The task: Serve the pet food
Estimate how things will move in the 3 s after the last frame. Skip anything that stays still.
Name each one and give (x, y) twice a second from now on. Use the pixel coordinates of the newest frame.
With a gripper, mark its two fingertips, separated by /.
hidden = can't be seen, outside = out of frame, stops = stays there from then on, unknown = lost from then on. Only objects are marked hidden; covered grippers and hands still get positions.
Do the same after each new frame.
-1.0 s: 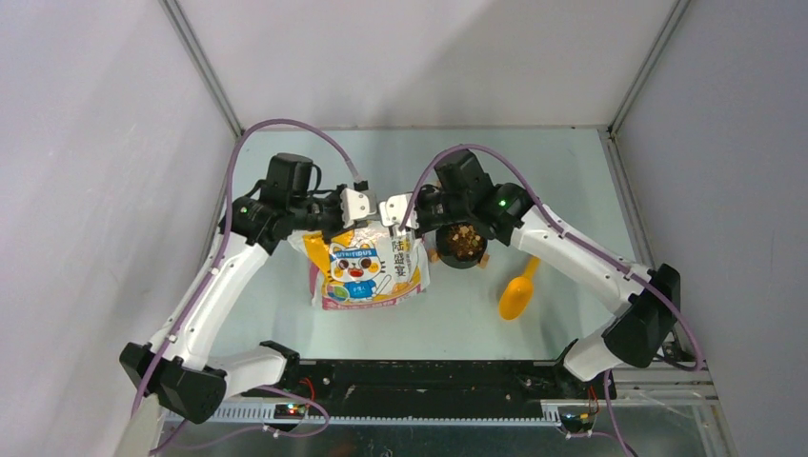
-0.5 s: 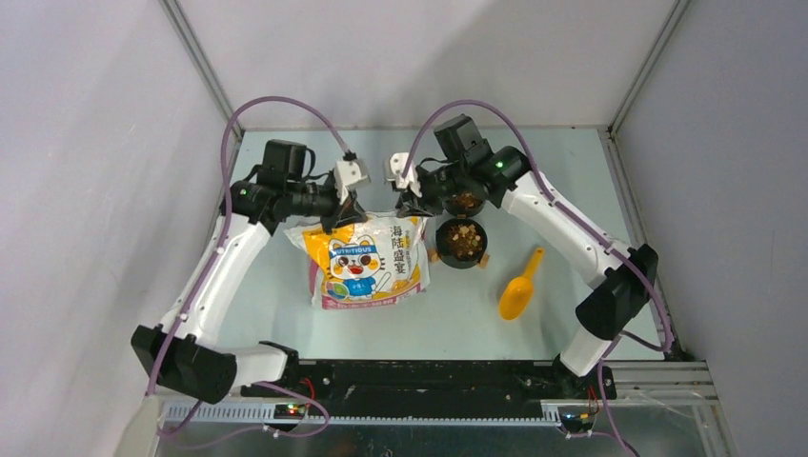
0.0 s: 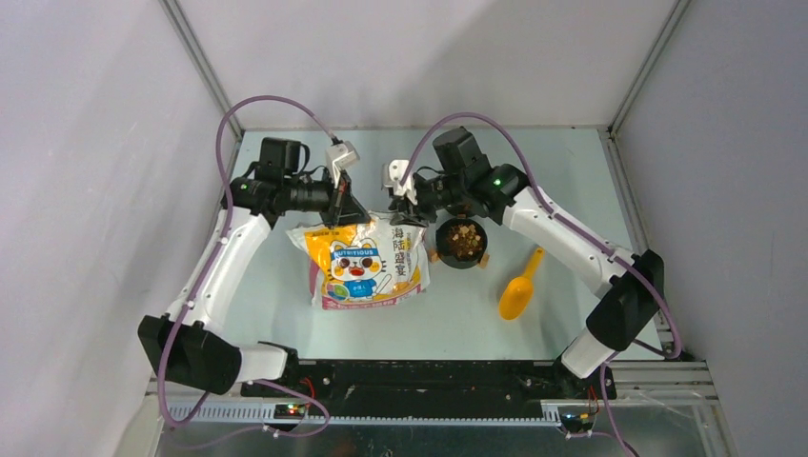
robot's left gripper: (371, 219)/(371, 219) (370, 219)/(370, 219) (359, 222)/(361, 228) (345, 231)/(345, 231) (321, 232)/(321, 232) (314, 237)/(314, 237) (303, 236)/(305, 239)
robot's right gripper: (390, 222)/(389, 211) (386, 221)/(386, 211) (389, 220)/(389, 220) (387, 224)/(386, 213) (381, 218)/(381, 218) (408, 213)/(408, 211) (423, 210)/(423, 207)

